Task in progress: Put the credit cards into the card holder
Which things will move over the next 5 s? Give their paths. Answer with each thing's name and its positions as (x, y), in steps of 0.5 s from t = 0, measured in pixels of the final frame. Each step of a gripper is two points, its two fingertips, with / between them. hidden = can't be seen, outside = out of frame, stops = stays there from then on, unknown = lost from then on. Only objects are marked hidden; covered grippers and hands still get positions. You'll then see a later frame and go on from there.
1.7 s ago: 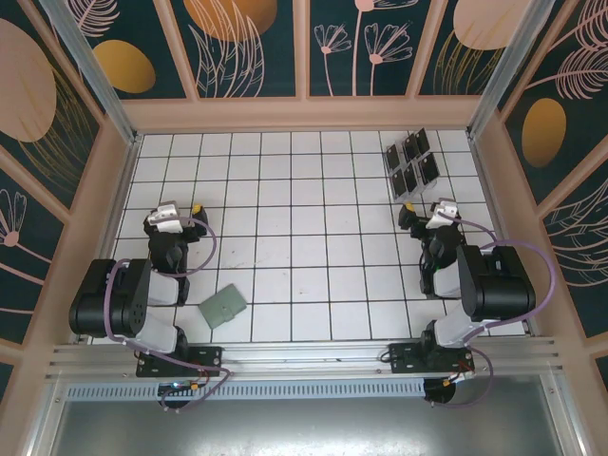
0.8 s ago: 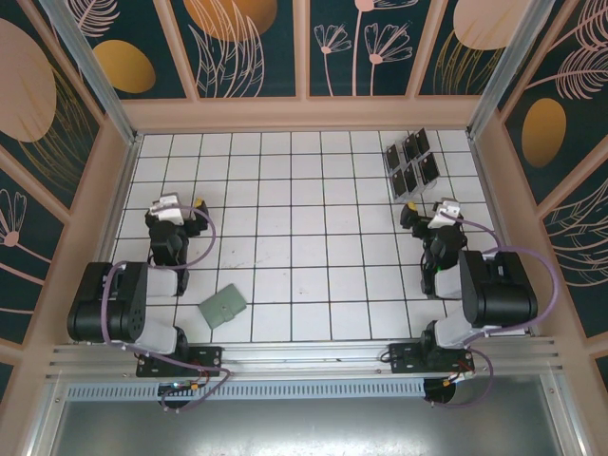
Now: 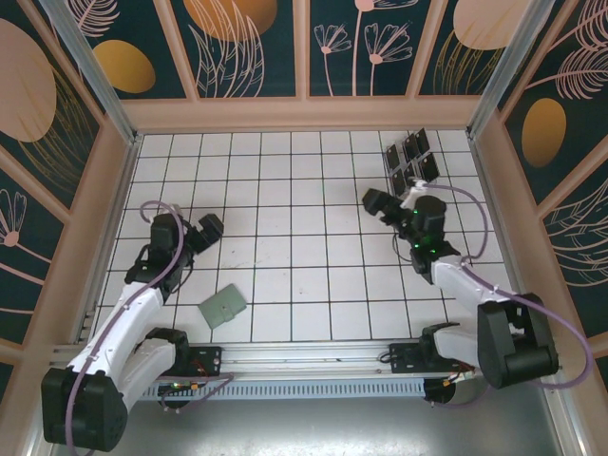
green card holder: (222, 306) (222, 306) (222, 306) (229, 302) (244, 289) (254, 280) (254, 280) (254, 280) (255, 280) (260, 277) (304, 258)
robot's left gripper: (188, 239)/(214, 221) (216, 275)/(245, 261) (227, 289)/(257, 276) (231, 291)/(260, 278) (250, 275)/(278, 263) (293, 228)/(321, 218) (256, 242)/(286, 233) (230, 282)/(260, 270) (234, 291)/(263, 279) (243, 286)/(273, 275) (287, 259)/(314, 248)
robot's right gripper: (368, 191)/(388, 199) (338, 220)/(360, 228) (341, 221)/(365, 229) (344, 221)/(371, 231) (348, 219)/(375, 230) (354, 226)/(377, 238) (336, 248)/(358, 257) (333, 250)/(356, 260) (331, 245)/(355, 254) stops

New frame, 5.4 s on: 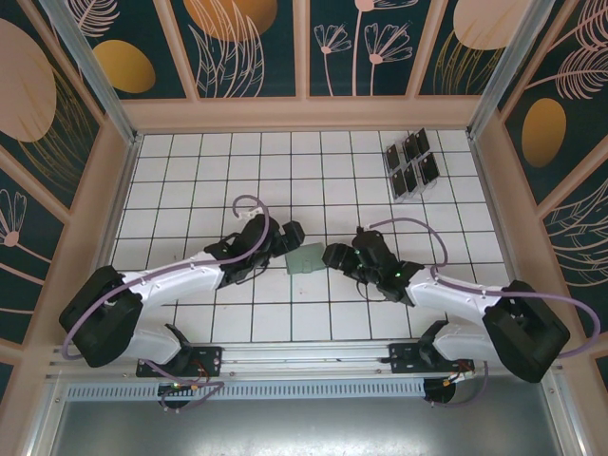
green card holder: (306, 258) (305, 258) (296, 252) (292, 248) stops
robot's left gripper: (270, 242)/(297, 230) (246, 222)/(277, 212) (244, 226)/(275, 217) (241, 227)/(270, 217) (252, 226)/(279, 218) (250, 233)/(276, 226) (248, 236)/(274, 227) (223, 229)/(250, 215) stops
robot's right gripper: (327, 254)/(344, 261) (317, 263)/(330, 270) (310, 242)/(317, 245) (297, 214)/(306, 218) (301, 237)/(313, 241) (296, 235)/(304, 238) (291, 222)/(301, 225) (281, 234)/(297, 233) (287, 240)/(301, 237) stops

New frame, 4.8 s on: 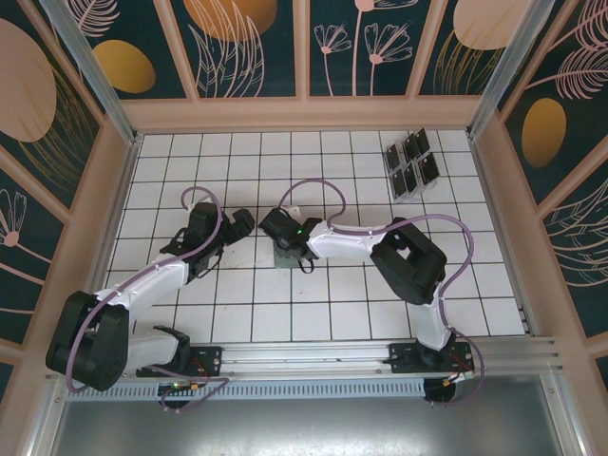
green card holder: (288, 250) (290, 250) (295, 250) (296, 250) (296, 250) (297, 250) (298, 248) (299, 247) (291, 241) (281, 234) (276, 234)
robot's left gripper: (220, 231)/(246, 217) (220, 231)/(246, 217) (221, 231)/(247, 217) (230, 233)/(255, 220) (231, 234)/(256, 221) (231, 235)/(257, 222) (232, 234)/(257, 221) (233, 234)/(258, 222) (244, 230)/(267, 218) (255, 225)/(274, 212) (263, 220)/(270, 215)
robot's right gripper: (286, 243)/(299, 241) (291, 244)/(297, 243) (297, 243)/(297, 243) (292, 232)/(296, 232) (293, 242)/(305, 240) (297, 247)/(309, 245) (304, 245)/(304, 245) (307, 243)/(307, 243) (303, 239)/(303, 239) (288, 228)/(289, 228) (281, 227)/(281, 227)

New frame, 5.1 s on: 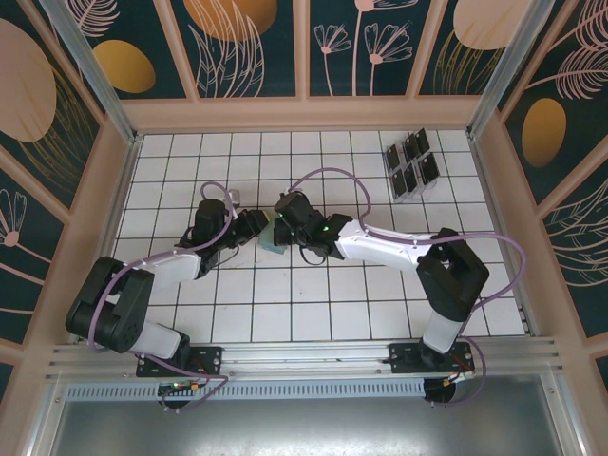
green card holder: (275, 234) (273, 238) (277, 244) (290, 249) (293, 252) (293, 254) (288, 254) (282, 254) stops
robot's left gripper: (265, 219)/(268, 217) (264, 226)/(265, 226) (257, 239)/(267, 231) (248, 240)/(265, 231) (256, 235)/(270, 228) (252, 245)/(266, 239) (257, 231)/(277, 223) (246, 240)/(269, 234) (240, 248)/(264, 244) (239, 250)/(264, 246) (232, 255)/(257, 253)
robot's right gripper: (281, 227)/(281, 227) (302, 232)/(302, 232) (303, 234)/(303, 234) (298, 228)/(298, 228) (300, 231)/(300, 231) (311, 240)/(311, 240) (302, 232)/(302, 232) (303, 234)/(303, 234) (322, 248)/(325, 249) (316, 243)/(326, 246) (293, 239)/(305, 241)

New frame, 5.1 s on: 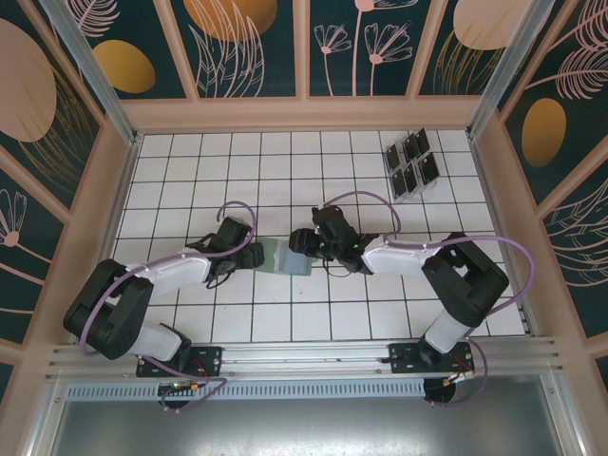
green card holder: (283, 256) (283, 256) (282, 256) (277, 256) (270, 257) stops
robot's left gripper: (231, 255)/(256, 253) (232, 255)/(257, 254) (232, 255)/(257, 254) (232, 255)/(258, 254) (229, 250)/(255, 246) (220, 238)/(248, 232) (212, 234)/(242, 226) (220, 234)/(251, 228) (222, 244)/(253, 243) (221, 249)/(253, 247) (222, 253)/(253, 251)
robot's right gripper: (292, 240)/(305, 243) (290, 246)/(303, 249) (292, 248)/(305, 251) (286, 249)/(299, 252) (279, 248)/(291, 252) (262, 242)/(274, 245) (242, 246)/(254, 248) (266, 238)/(280, 240) (277, 243)/(291, 243) (280, 250)/(294, 251) (273, 249)/(286, 250)

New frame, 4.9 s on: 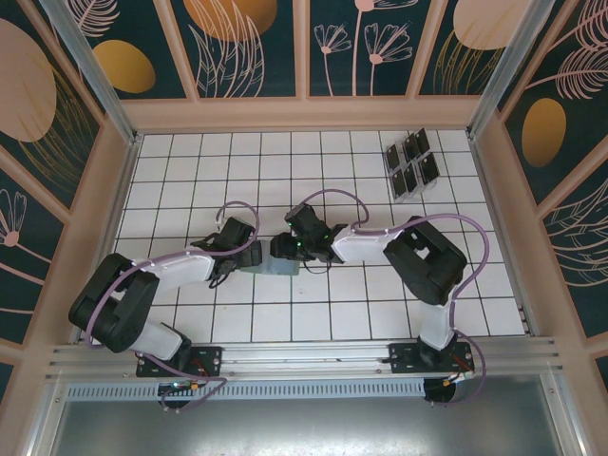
robot's left gripper: (222, 253)/(253, 251) (221, 251)/(252, 247) (218, 245)/(250, 239) (209, 237)/(241, 229) (210, 235)/(241, 226) (208, 229)/(238, 219) (207, 223)/(237, 212) (202, 210)/(233, 197) (208, 225)/(239, 214) (214, 237)/(244, 227) (230, 235)/(260, 227)
robot's right gripper: (275, 249)/(288, 250) (269, 248)/(282, 250) (270, 247)/(282, 250) (270, 247)/(282, 250) (263, 246)/(276, 249) (248, 244)/(260, 246) (230, 248)/(243, 250) (216, 232)/(228, 233) (258, 249)/(270, 251) (274, 250)/(286, 252) (335, 179)/(346, 184)

